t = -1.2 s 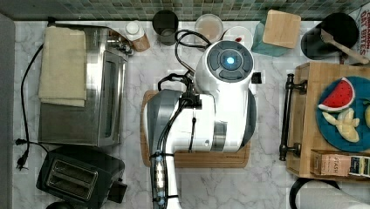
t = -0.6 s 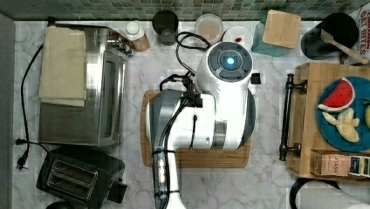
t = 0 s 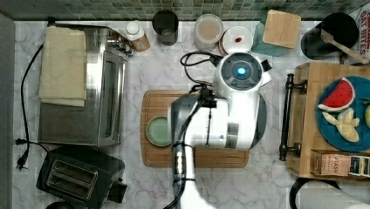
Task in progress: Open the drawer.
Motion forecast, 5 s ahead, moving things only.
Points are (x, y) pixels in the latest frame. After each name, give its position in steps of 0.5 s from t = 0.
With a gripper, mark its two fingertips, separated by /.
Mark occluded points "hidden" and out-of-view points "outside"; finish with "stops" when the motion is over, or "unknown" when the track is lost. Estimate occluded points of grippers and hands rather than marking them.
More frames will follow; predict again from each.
wooden drawer with black handle: (332, 120) (332, 120) (332, 120) (332, 120) (332, 120) (332, 120) (332, 120) (332, 120) (331, 120) (306, 118) (282, 116)
gripper: (240, 99)/(212, 91) (272, 100)/(245, 94) (297, 111)/(271, 104) (300, 105)/(274, 99) (295, 109)/(269, 103) (293, 111)/(268, 106) (290, 116)/(266, 110) (289, 115)/(266, 109) (287, 114)/(265, 108) (262, 110)/(240, 102) (228, 106)/(205, 101)

